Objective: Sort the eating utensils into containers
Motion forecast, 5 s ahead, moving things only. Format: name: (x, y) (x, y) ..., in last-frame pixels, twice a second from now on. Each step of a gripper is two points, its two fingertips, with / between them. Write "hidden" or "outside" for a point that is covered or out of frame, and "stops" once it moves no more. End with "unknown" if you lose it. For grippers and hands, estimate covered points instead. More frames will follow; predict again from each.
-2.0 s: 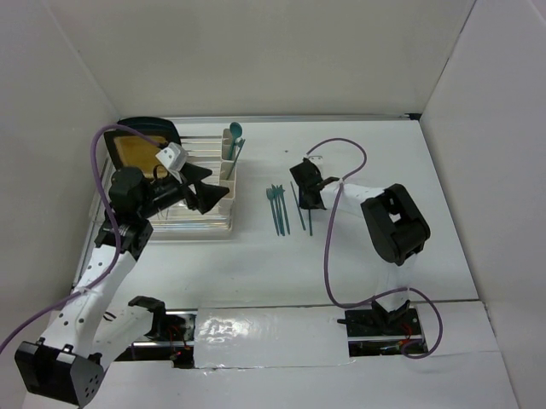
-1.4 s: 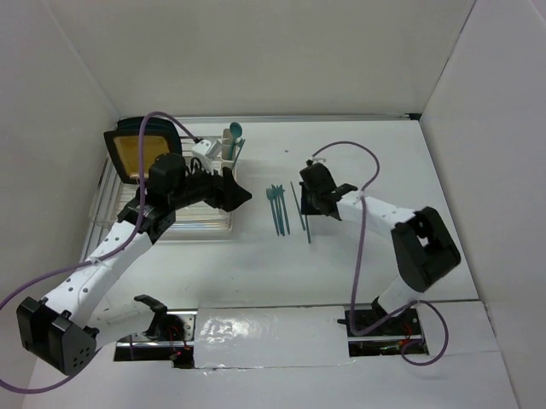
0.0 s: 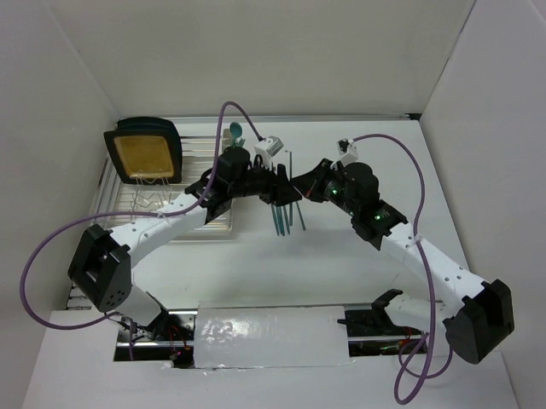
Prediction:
teal chopstick: (291, 188) hidden hidden hidden (229, 153) hidden (236, 158) stops
robot's left gripper: (293, 191)/(302, 196) (300, 184)/(300, 185) (242, 131)/(243, 132) (233, 141)/(234, 142) (238, 152)/(239, 153) (232, 155)/(242, 164) (218, 132)/(240, 148) (213, 154)/(235, 172) (215, 162)/(237, 179) (223, 173)/(242, 190) (246, 185)/(261, 195)
robot's right gripper: (292, 180)/(292, 180) (291, 163)/(307, 167) (311, 177)/(334, 183) (306, 198)/(330, 203) (299, 203)/(322, 207) (290, 212)/(314, 213) (287, 208)/(308, 208) (295, 204)/(305, 204) (294, 203)/(300, 203) (300, 208)/(300, 208) (293, 208)/(293, 208)

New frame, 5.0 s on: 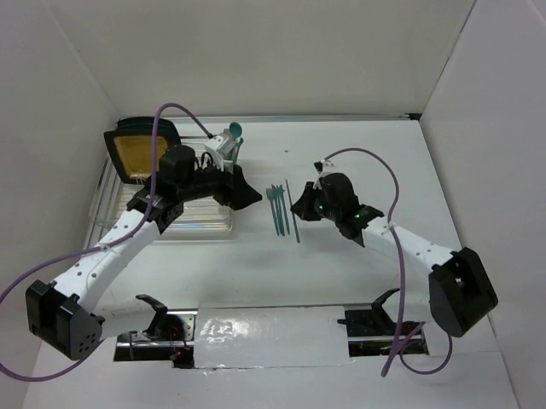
teal chopstick: (293, 210) (291, 209) (288, 208) (285, 202) (273, 184) (248, 162) (224, 149) (229, 155) (235, 158) stops
robot's left gripper: (246, 185)/(261, 195) (264, 190)/(281, 195) (277, 184)/(294, 187) (293, 177)/(297, 178) (295, 170)/(295, 170) (253, 119)/(253, 119) (238, 123)/(239, 124) (242, 128)/(242, 128) (236, 132)/(248, 143) (222, 122)/(240, 136) (222, 156)/(238, 170)
robot's right gripper: (293, 208)/(293, 208) (287, 205)/(287, 205) (287, 203)/(287, 203) (285, 198)/(285, 198) (282, 184)/(291, 183) (297, 184)/(321, 183) (299, 175)/(324, 180) (302, 142)/(329, 154) (304, 141)/(330, 153) (294, 152)/(321, 163) (294, 197)/(309, 198)

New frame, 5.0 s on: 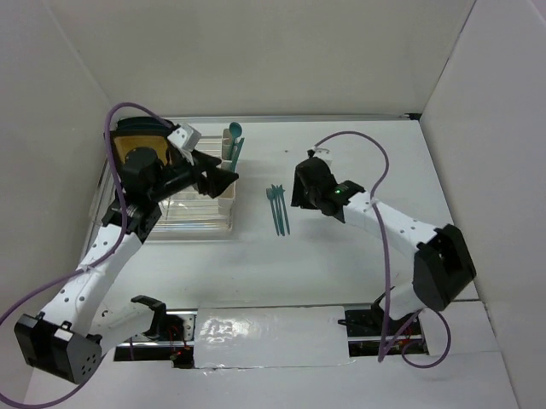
teal plastic knife: (285, 209) (285, 209) (285, 209) (285, 209) (286, 209) (288, 210) (290, 214) (293, 217) (280, 202) (280, 190) (278, 189)
robot's left gripper: (222, 160)/(238, 173) (227, 182)/(242, 193) (228, 184)/(243, 195) (228, 184)/(242, 195) (228, 184)/(243, 195) (228, 184)/(243, 196) (229, 184)/(243, 196) (232, 189)/(246, 197) (259, 187)/(275, 192) (270, 186)/(288, 188) (280, 184)/(290, 185)
robot's right gripper: (294, 199)/(308, 200) (288, 216)/(297, 215) (281, 213)/(290, 212) (283, 213)/(290, 212) (283, 213)/(292, 212) (286, 210)/(294, 210) (290, 212)/(292, 212) (294, 222)/(294, 222) (279, 206)/(279, 206) (281, 196)/(281, 196) (278, 196)/(278, 196)

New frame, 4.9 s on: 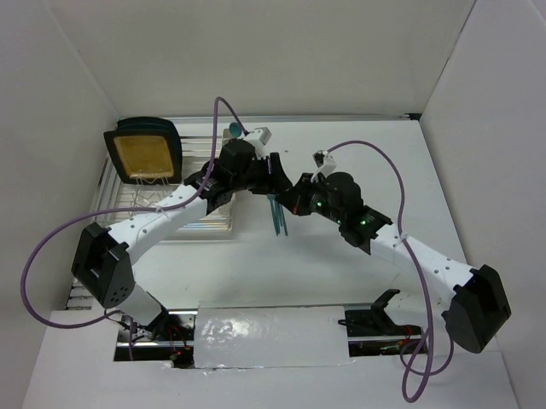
teal plastic knife: (278, 189) (263, 174) (234, 150) (218, 153) (224, 161) (226, 168) (224, 175) stops
robot's left gripper: (277, 184)/(292, 184) (289, 181)/(290, 181) (242, 130)/(243, 130) (237, 154)/(237, 154) (242, 155)/(242, 155) (244, 159)/(246, 164) (225, 148)/(240, 164) (201, 163)/(221, 183) (201, 176)/(221, 192) (202, 177)/(222, 191) (232, 174)/(248, 181)
robot's right gripper: (278, 197)/(278, 197) (277, 195)/(284, 195) (292, 192)/(316, 193) (287, 212)/(313, 214) (284, 217)/(310, 218) (281, 220)/(307, 221) (282, 211)/(305, 210) (284, 220)/(295, 218) (284, 216)/(290, 216) (285, 215)/(285, 215) (279, 202)/(279, 202)

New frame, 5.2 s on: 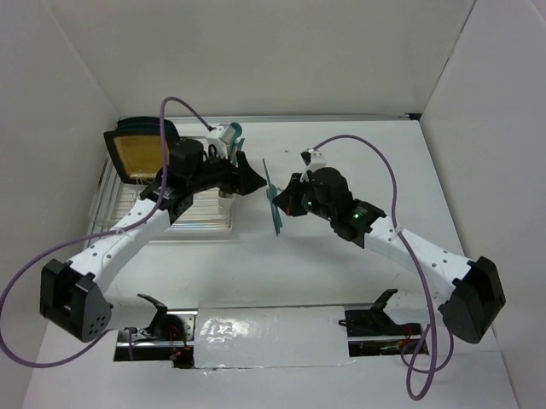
teal chopstick: (272, 193) (271, 191) (255, 163) (237, 146) (232, 151) (233, 156) stops
teal plastic fork: (273, 210) (273, 210) (273, 210) (273, 210) (273, 210) (273, 210) (273, 210) (273, 210) (275, 209) (278, 209) (285, 211)
robot's left gripper: (250, 176)/(266, 181) (272, 169)/(278, 170) (276, 142)/(276, 142) (256, 121)/(256, 121) (251, 127)/(251, 127) (246, 127)/(254, 137) (227, 108)/(247, 125) (213, 126)/(235, 146) (215, 146)/(236, 164) (216, 147)/(236, 166) (224, 156)/(242, 174)
robot's right gripper: (275, 200)/(275, 200) (270, 197)/(270, 197) (272, 188)/(296, 185) (281, 193)/(309, 192) (274, 203)/(303, 202) (270, 211)/(297, 209) (270, 216)/(285, 215) (272, 211)/(282, 210) (275, 211)/(282, 211) (276, 208)/(279, 207) (287, 212)/(287, 212)

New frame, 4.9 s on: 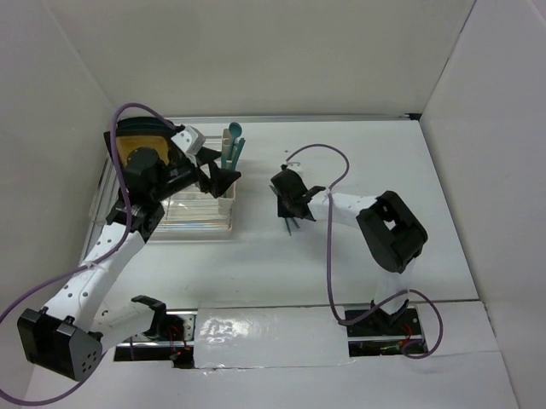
teal plastic fork: (284, 210) (287, 213) (288, 213) (288, 217) (286, 205) (285, 194) (285, 189) (278, 160) (229, 115) (216, 112) (223, 123)
robot's left gripper: (222, 154)/(240, 172) (231, 161)/(247, 179) (232, 163)/(248, 181) (235, 166)/(250, 184) (251, 164)/(267, 171) (267, 169)/(285, 173) (282, 177)/(291, 179) (293, 161)/(293, 161) (230, 90)/(230, 90) (225, 101)/(226, 101) (233, 112)/(234, 112)
robot's right gripper: (284, 210)/(284, 210) (286, 212)/(289, 212) (285, 218)/(293, 216) (286, 212)/(286, 212) (286, 207)/(286, 207) (288, 193)/(288, 193) (285, 190)/(285, 190) (277, 178)/(294, 177) (291, 174)/(318, 175) (294, 186)/(321, 186) (294, 189)/(320, 189)

